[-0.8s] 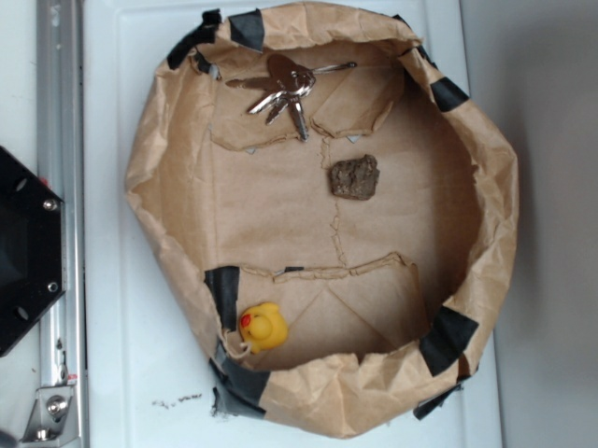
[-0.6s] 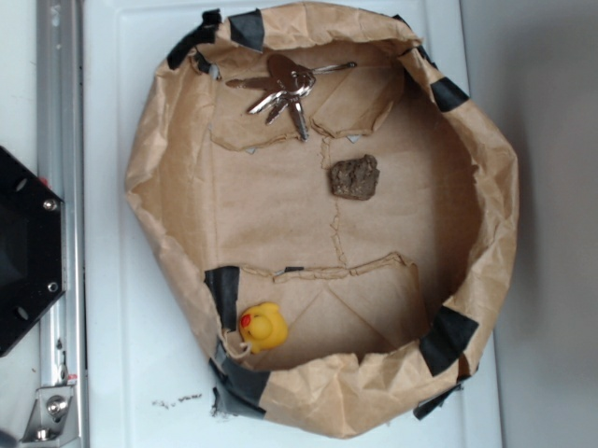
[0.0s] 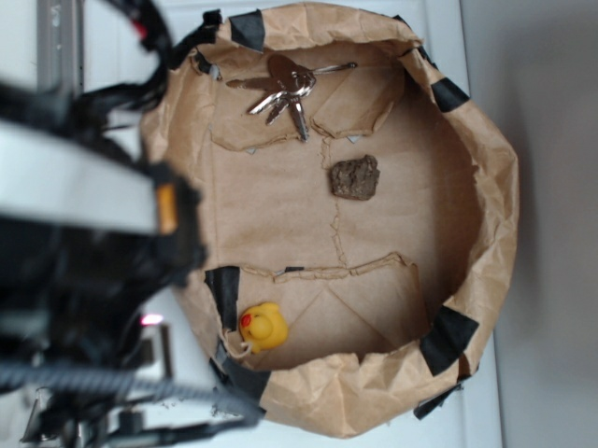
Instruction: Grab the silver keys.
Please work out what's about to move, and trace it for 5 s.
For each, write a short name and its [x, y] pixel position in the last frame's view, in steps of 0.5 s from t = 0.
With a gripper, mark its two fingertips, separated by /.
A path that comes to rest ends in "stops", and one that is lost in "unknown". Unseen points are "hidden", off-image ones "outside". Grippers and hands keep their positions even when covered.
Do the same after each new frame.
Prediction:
black robot gripper: [136, 149]/[154, 322] [229, 114]/[263, 248] [268, 97]/[316, 194] [276, 94]/[330, 167] [276, 95]/[330, 164] [281, 105]/[330, 178] [271, 91]/[307, 175] [278, 79]/[311, 160] [285, 67]/[315, 145] [289, 57]/[318, 132] [283, 52]/[315, 127]

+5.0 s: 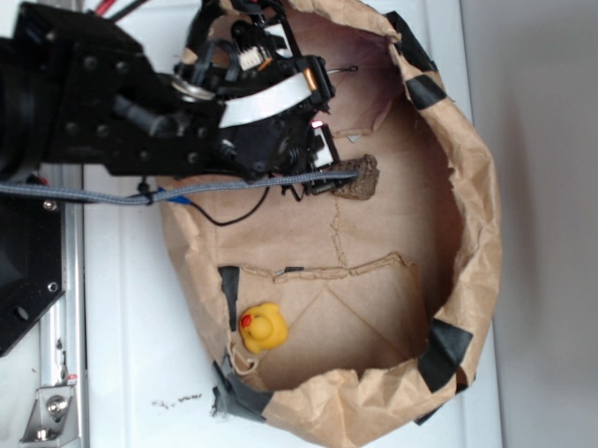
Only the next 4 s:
silver keys: [287, 91] [286, 91] [284, 95] [281, 99] [278, 103] hidden hidden hidden hidden
brown rock: [354, 177] [356, 178] [364, 181] [373, 184] [381, 188] [381, 188] [381, 188] hidden hidden
black robot gripper: [283, 52]/[315, 127] [289, 45]/[321, 111] [293, 62]/[319, 116] [297, 79]/[317, 122] [301, 95]/[315, 127] [296, 111]/[310, 139] [292, 126]/[305, 151] [328, 161]/[337, 187] [342, 147]/[351, 174]

